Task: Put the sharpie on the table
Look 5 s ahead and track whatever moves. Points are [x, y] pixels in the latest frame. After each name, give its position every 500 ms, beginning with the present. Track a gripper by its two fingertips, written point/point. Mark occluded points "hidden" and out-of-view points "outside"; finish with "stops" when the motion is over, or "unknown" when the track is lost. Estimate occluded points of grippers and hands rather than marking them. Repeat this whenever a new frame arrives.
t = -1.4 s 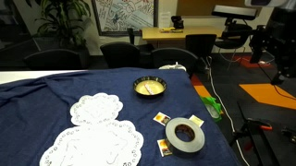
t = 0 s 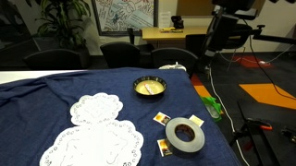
gripper: [202, 51]/[202, 63] [178, 48]/[164, 52] [173, 56]/[156, 56] [172, 58]/[156, 58] [170, 59]/[153, 58] [165, 65]/[148, 65] [163, 72]/[148, 72] [162, 78]/[147, 79] [161, 82]/[146, 84] [159, 84]/[145, 86] [156, 86]/[143, 88]

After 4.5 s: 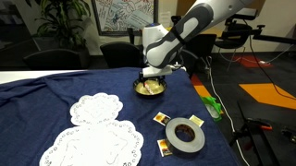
red and white marker: [149, 89] [149, 89] [149, 89] [147, 80] [145, 71] [141, 81] [138, 92] [135, 104] [133, 116] [132, 125] [132, 125]
gripper: [159, 84]/[145, 86] [156, 85]/[143, 87] [151, 89]/[145, 90] [148, 82]/[145, 83] [145, 68]/[142, 68] [140, 72]/[136, 73] [135, 88]/[131, 90] [133, 102]/[129, 104] [135, 109]/[128, 114] [139, 92]/[123, 102] [150, 74]/[132, 82]

